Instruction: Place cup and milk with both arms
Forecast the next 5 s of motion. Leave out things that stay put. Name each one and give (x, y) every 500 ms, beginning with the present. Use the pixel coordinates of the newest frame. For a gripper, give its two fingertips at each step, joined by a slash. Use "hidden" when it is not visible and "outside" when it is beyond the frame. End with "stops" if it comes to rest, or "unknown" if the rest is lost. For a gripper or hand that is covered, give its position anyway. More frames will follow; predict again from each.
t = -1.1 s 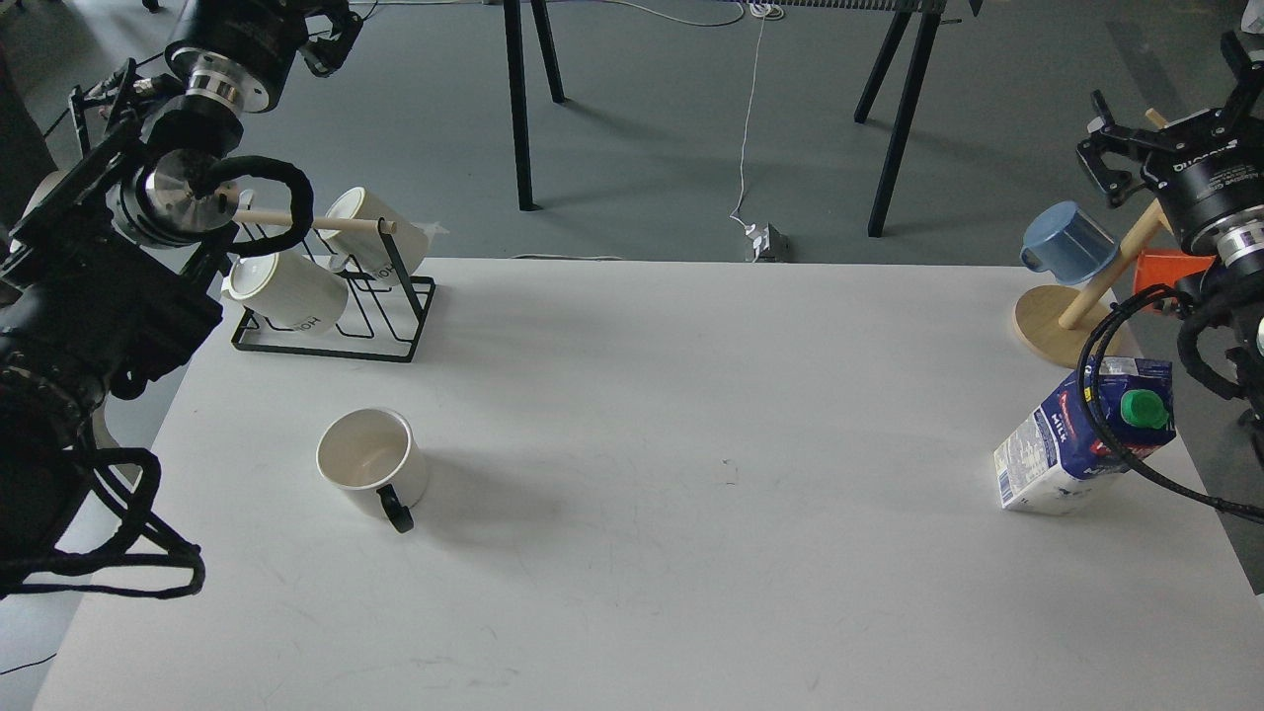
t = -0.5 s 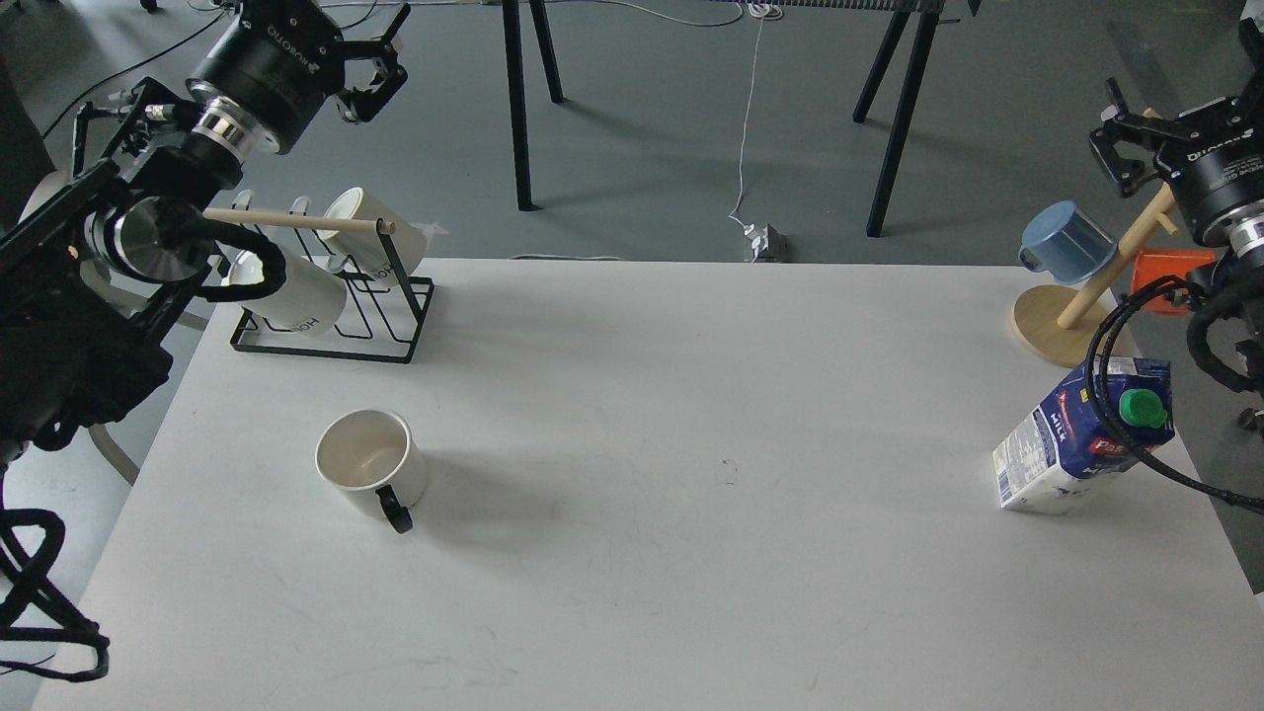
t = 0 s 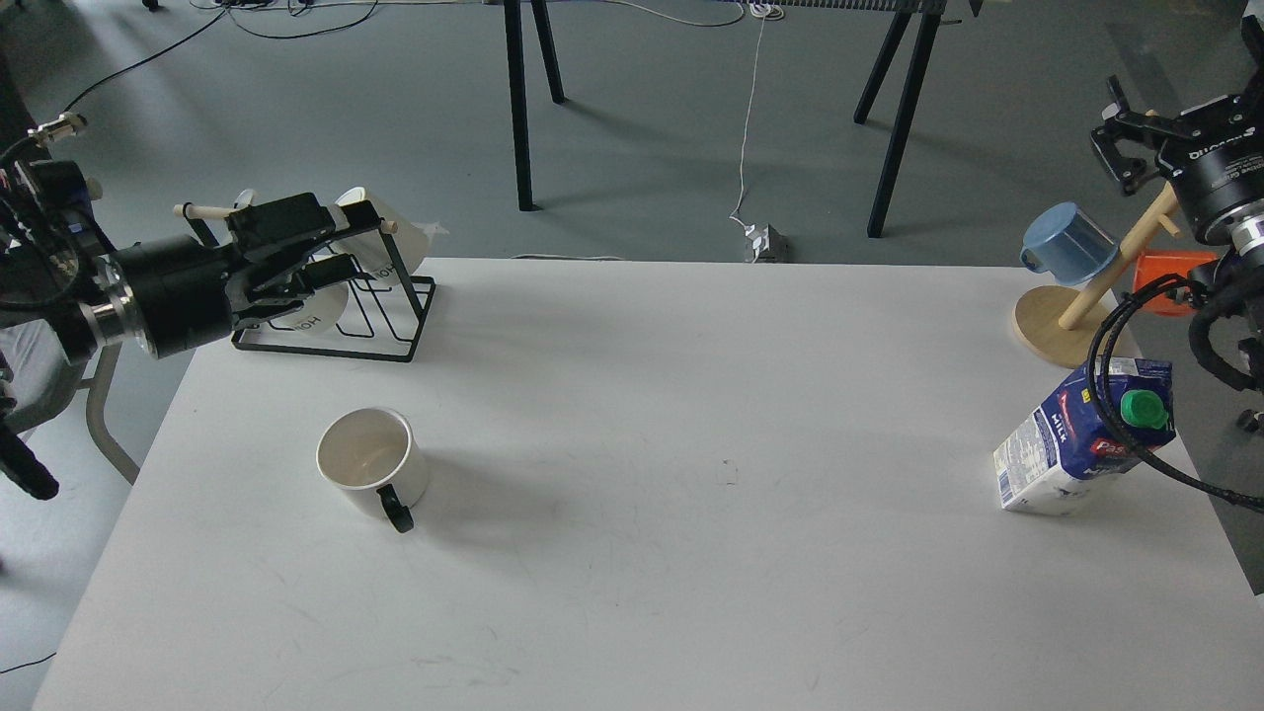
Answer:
white mug with black handle: (373, 464) (373, 464) (373, 464) (387, 460) (485, 463) (703, 496) (746, 511) (751, 530) stops
robot's left gripper: (373, 217)/(355, 270) (330, 361)/(282, 360) (361, 441)/(315, 420) (353, 453)/(348, 450) (443, 402)/(438, 399) (728, 457)/(724, 451) (746, 480)/(740, 473) (742, 499)/(714, 462) (739, 282)/(688, 262) outside/(476, 8) outside/(408, 9)
robot's right gripper: (1232, 37)/(1110, 88) (1226, 39)/(1106, 90) (1224, 40)/(1105, 91) (1224, 40)/(1105, 92) (1225, 43)/(1105, 94) outside/(1171, 81) outside/(1195, 69) outside/(1195, 69) outside/(1211, 59) outside/(1250, 165) outside

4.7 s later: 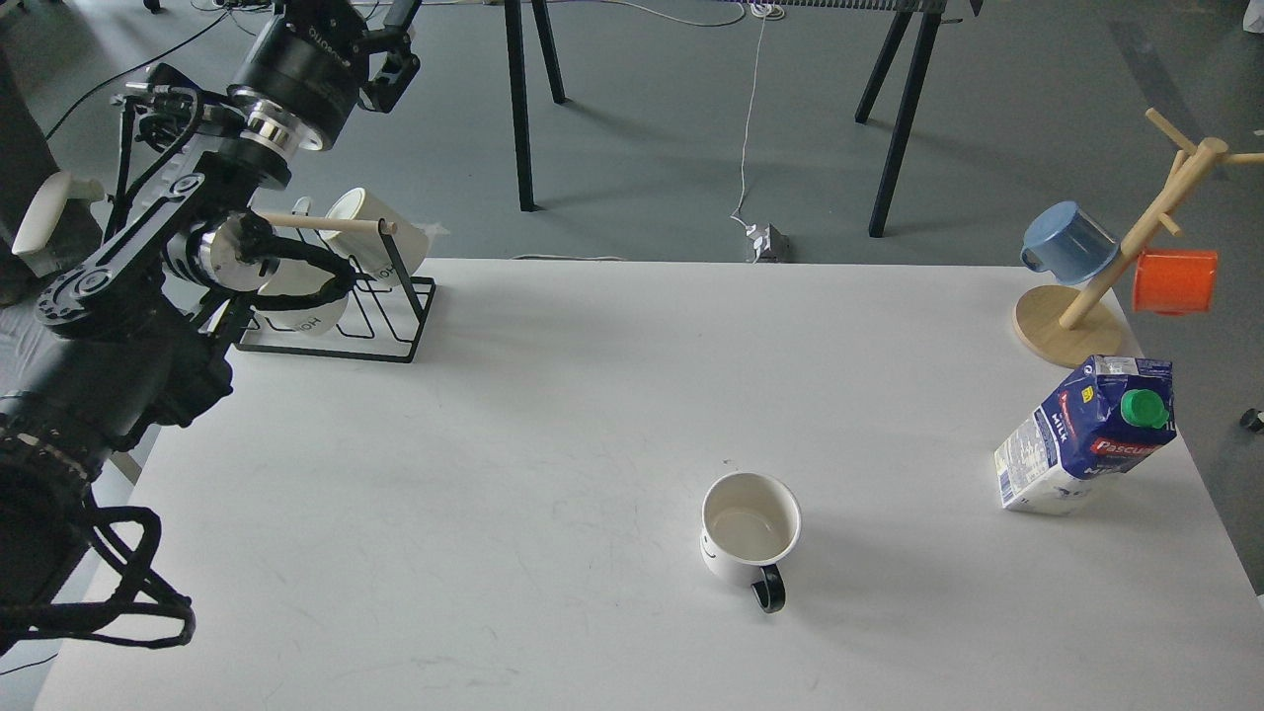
blue and white milk carton with green cap: (1084, 436) (1084, 436) (1084, 436) (1084, 436) (1084, 436) (1065, 419) (1034, 404) (880, 438) (838, 458) stops
robot's left gripper: outside/(425, 13) outside/(405, 11) outside/(404, 15) outside/(402, 27) outside/(404, 26) outside/(403, 32) stops
robot's right gripper: outside outside/(1233, 536) (1218, 526)/(1118, 542) (1173, 474)/(1075, 489) (1143, 446)/(1050, 458) (1114, 440)/(1052, 446) (1071, 408)/(1008, 417) (878, 447)/(821, 469) (861, 469)/(801, 496) (879, 470)/(797, 505) (895, 503)/(812, 537)

